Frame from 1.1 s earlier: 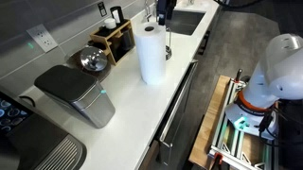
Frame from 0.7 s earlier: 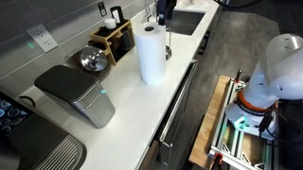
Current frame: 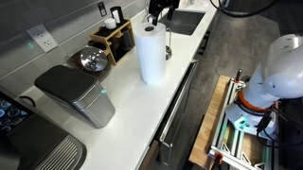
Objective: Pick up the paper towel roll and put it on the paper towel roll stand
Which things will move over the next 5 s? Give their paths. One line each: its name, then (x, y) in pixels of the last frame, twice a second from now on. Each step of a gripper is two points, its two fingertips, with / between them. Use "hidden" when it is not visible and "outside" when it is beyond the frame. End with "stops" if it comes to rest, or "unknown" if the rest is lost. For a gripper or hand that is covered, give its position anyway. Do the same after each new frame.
white paper towel roll: (151, 54) (151, 54) (151, 53) (151, 52) (152, 52) (152, 51) (148, 38) (147, 20) (145, 11) (143, 2) hidden
gripper: (168, 19)/(155, 25) (169, 25)/(153, 28) (168, 26)/(151, 27) (166, 28)/(152, 28) (166, 29)/(152, 29) (163, 31)/(154, 31) (160, 15)/(152, 14) outside outside outside outside

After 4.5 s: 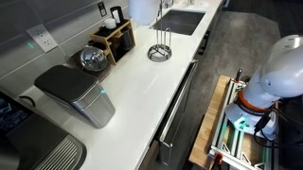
white paper towel roll: (143, 1) hidden hidden hidden (160, 0) (161, 0) (162, 0) (163, 3) (159, 5) (158, 13) (159, 26)

